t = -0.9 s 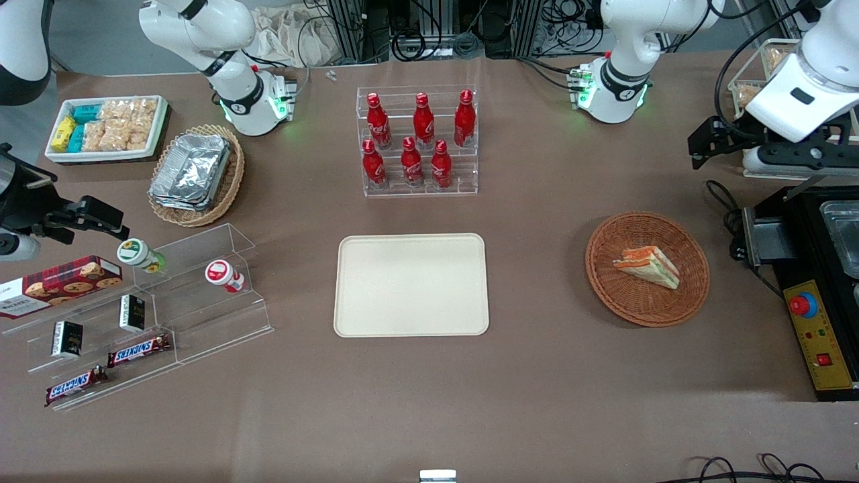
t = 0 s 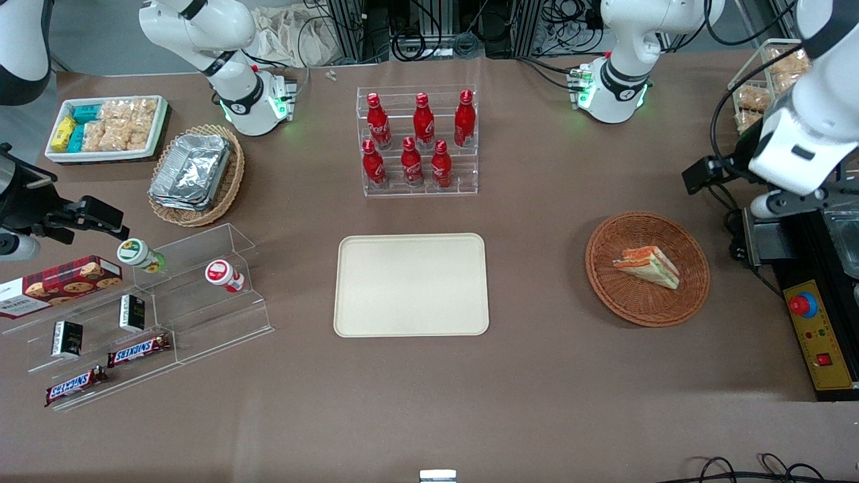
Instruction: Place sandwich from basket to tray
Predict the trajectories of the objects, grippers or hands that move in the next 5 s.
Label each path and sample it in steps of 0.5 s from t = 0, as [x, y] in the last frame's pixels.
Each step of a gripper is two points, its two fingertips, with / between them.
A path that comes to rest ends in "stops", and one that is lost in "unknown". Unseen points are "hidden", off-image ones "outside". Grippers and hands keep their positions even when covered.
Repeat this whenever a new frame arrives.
triangular sandwich: [648, 266] [648, 266] [648, 266] [648, 265] [651, 263] [657, 263] [615, 249] [544, 261] [479, 274] [473, 280] [470, 282]
gripper: [688, 192]/[743, 181] [677, 258]/[707, 221] [657, 278]/[675, 242] [660, 271]/[672, 238] [650, 278]/[661, 246] [652, 271]/[658, 260] [613, 236]/[622, 234] [535, 238]/[544, 239] [473, 259]/[480, 259] [467, 269]/[474, 269] [458, 273]/[476, 274]

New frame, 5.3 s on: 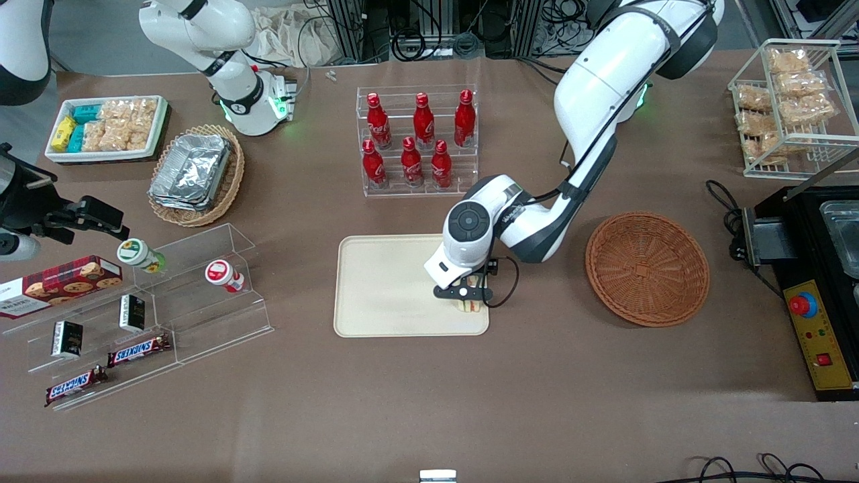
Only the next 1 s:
gripper: [450, 274]/[481, 276] [487, 260]/[532, 258] [588, 238]/[639, 244]

